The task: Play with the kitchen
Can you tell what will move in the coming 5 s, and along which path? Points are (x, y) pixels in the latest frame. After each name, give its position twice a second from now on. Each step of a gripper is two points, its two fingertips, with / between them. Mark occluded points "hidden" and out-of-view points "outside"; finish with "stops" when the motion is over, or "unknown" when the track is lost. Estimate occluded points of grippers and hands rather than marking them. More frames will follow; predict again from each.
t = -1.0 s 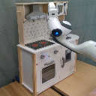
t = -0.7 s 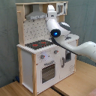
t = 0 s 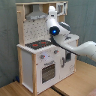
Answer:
white toy microwave door: (59, 9) (59, 9) (59, 9) (59, 9) (59, 9) (60, 9) (61, 9) (65, 10) (67, 10) (70, 10) (72, 10)
gripper: (50, 10)/(48, 20) (49, 13)/(49, 18) (49, 15)/(49, 15) (47, 13)/(47, 13) (50, 10)/(50, 10) (55, 9)/(55, 9) (60, 9)/(60, 9) (63, 10)/(63, 10) (66, 11)/(66, 11) (70, 11)/(70, 11) (73, 11)/(73, 11)

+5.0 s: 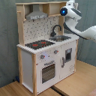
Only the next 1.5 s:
gripper: (73, 11)/(73, 11) (75, 12)/(75, 12) (73, 11)/(73, 11) (74, 6)/(72, 15)

